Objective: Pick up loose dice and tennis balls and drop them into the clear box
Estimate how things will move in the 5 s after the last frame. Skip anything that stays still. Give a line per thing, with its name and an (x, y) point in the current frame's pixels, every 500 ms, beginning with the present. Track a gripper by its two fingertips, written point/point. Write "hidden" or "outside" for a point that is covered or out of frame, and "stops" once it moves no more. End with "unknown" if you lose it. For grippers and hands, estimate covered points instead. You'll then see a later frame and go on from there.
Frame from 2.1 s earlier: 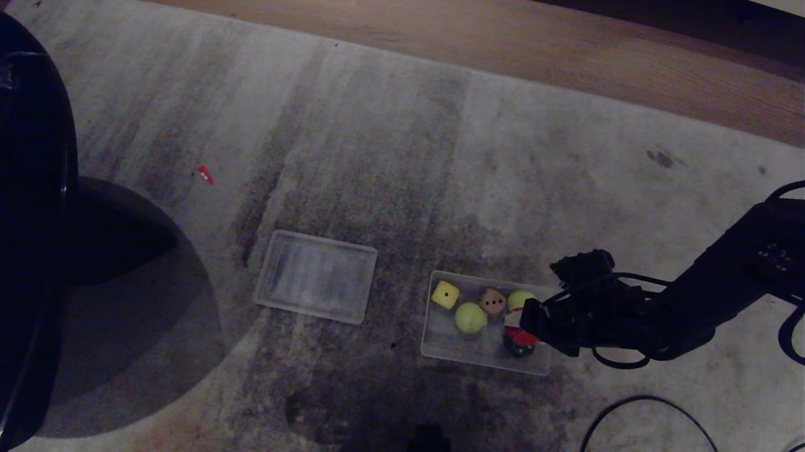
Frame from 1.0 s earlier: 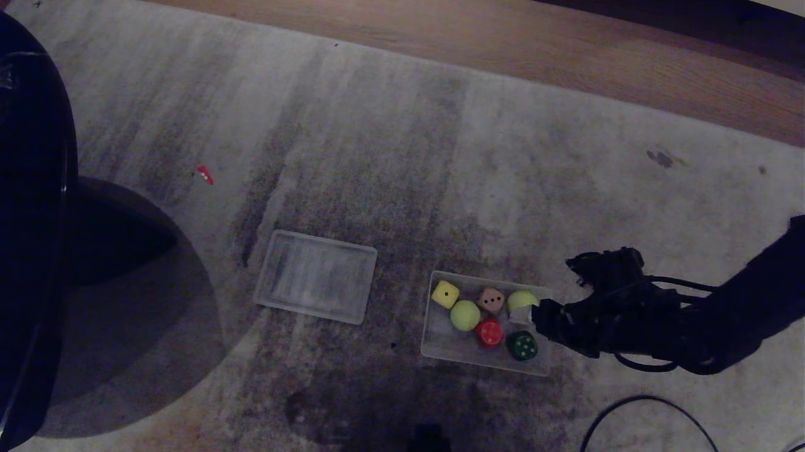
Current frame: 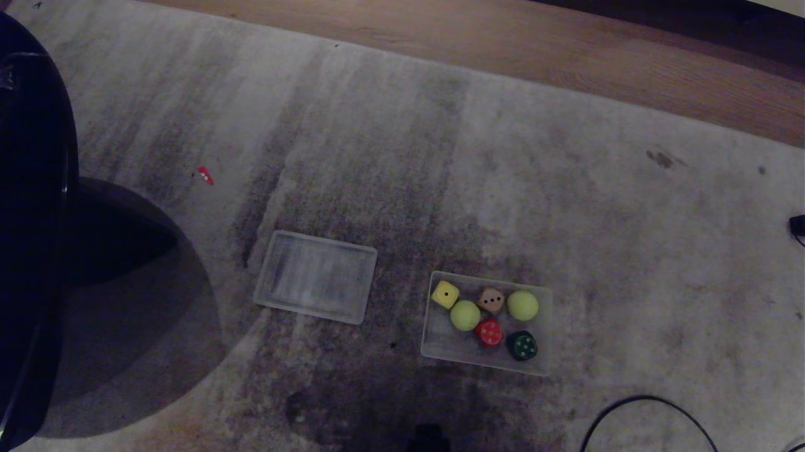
red die: (489, 333) (489, 333) (489, 333) (489, 333) (489, 333) (485, 342) (483, 355) (481, 370) (479, 385) (478, 402) (478, 419)
yellow-green tennis ball: (465, 315) (465, 315) (465, 315) (465, 315) (465, 315) (463, 325) (460, 339) (459, 353) (458, 369) (458, 385) (457, 402)
clear plastic lid: (316, 276) (316, 276) (316, 276) (316, 276) (316, 276) (320, 289) (324, 304) (329, 321) (331, 339) (334, 356) (334, 374)

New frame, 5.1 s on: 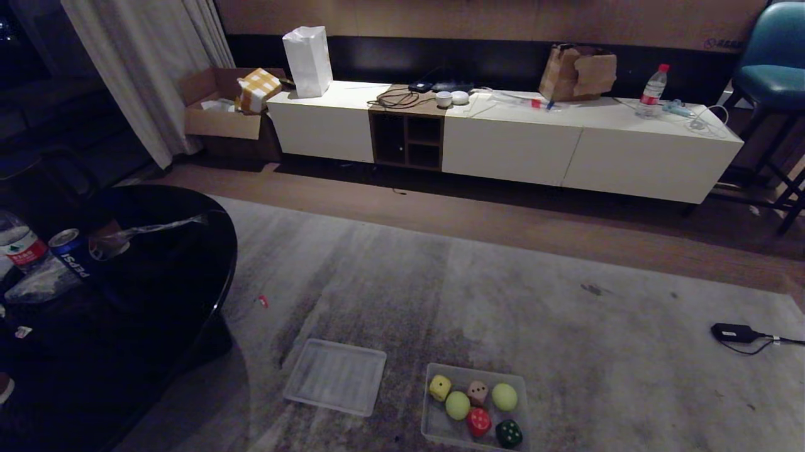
red die: (478, 422) (478, 439) (478, 444) (496, 447) hidden hidden hidden hidden hidden hidden hidden
yellow-green tennis ball: (457, 404) (457, 424) (458, 429) (474, 433) (516, 444) hidden hidden hidden hidden hidden hidden
clear plastic lid: (335, 377) (336, 397) (336, 402) (356, 396) (416, 387) (480, 392) (546, 412) (603, 438) (610, 442) (600, 442) (584, 443)

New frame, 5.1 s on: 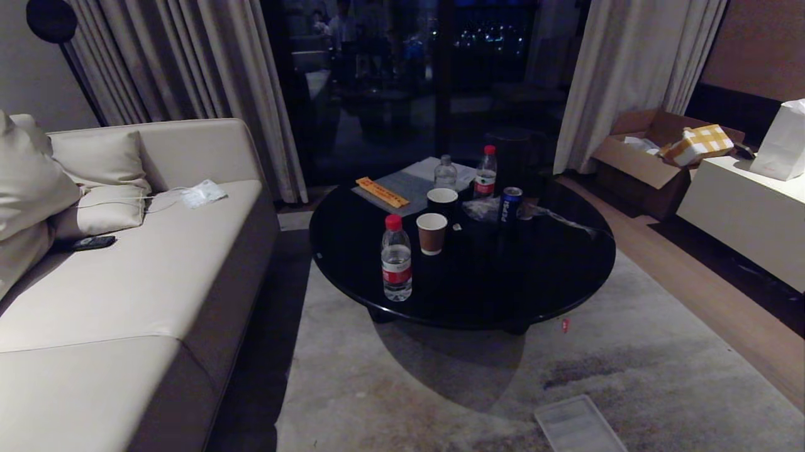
clear plastic lid: (582, 443) (583, 441) (587, 431) (592, 418) (596, 402) (599, 387) (603, 372) (607, 357) (614, 341) (623, 328) (629, 315)

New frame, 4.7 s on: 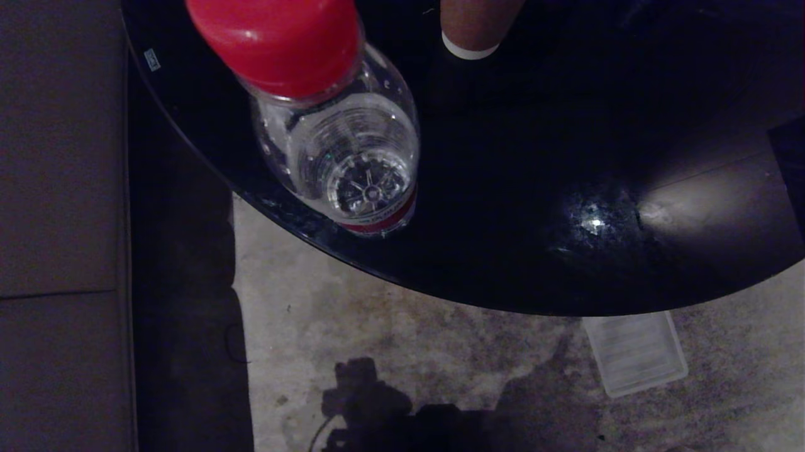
clear plastic lid: (628, 323) (630, 307) (625, 270) stops
robot's right gripper: outside outside outside outside outside outside outside (721, 351)/(723, 351) (637, 313)/(639, 313) (601, 305)/(602, 305) (591, 298)/(600, 295)

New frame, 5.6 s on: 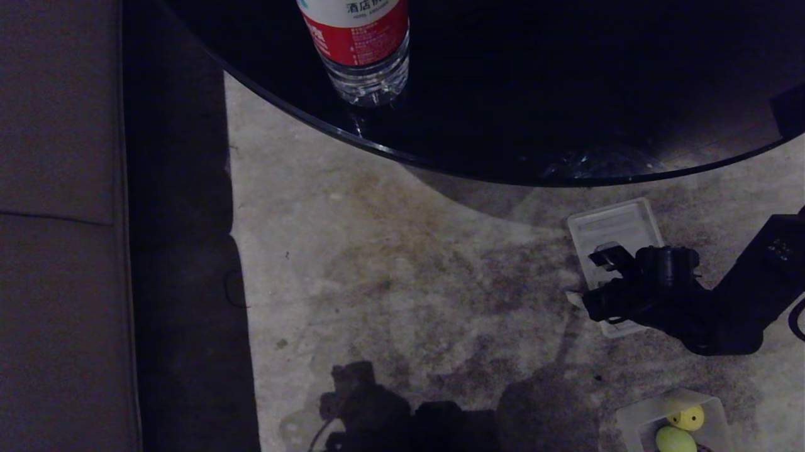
clear plastic lid: (625, 267) (625, 267) (634, 269) (647, 270) (661, 272) (714, 307) (765, 349) (792, 373) (799, 389) hidden hidden
robot's right gripper: (571, 297)/(603, 285) (568, 293)/(597, 282) (581, 287)/(582, 286) (592, 281)/(593, 280) (624, 290)/(625, 289) (667, 313)/(668, 312) (734, 375)/(736, 374) (766, 389)/(768, 389) (792, 421)/(794, 421) outside outside

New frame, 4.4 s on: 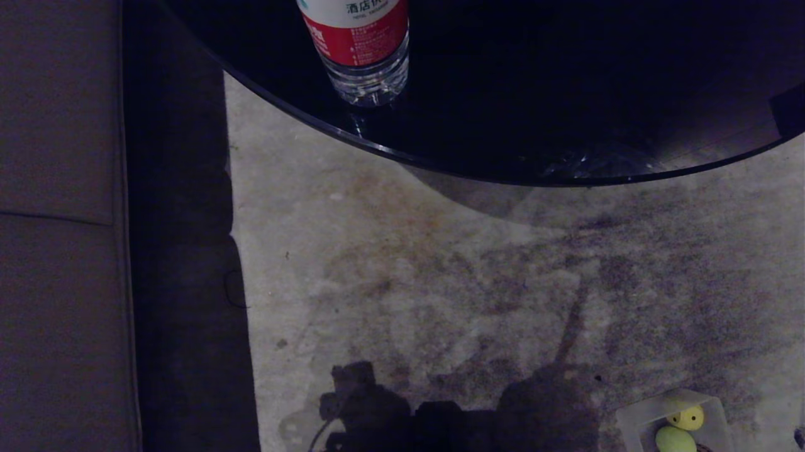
red die: hidden hidden hidden hidden hidden hidden hidden (667, 426) (665, 408) (664, 394) (664, 394)
yellow-green tennis ball: (675, 442) (675, 442) (675, 442) (675, 442) (675, 442) (675, 442) (675, 442) (673, 416) (670, 378) (669, 365) (669, 365)

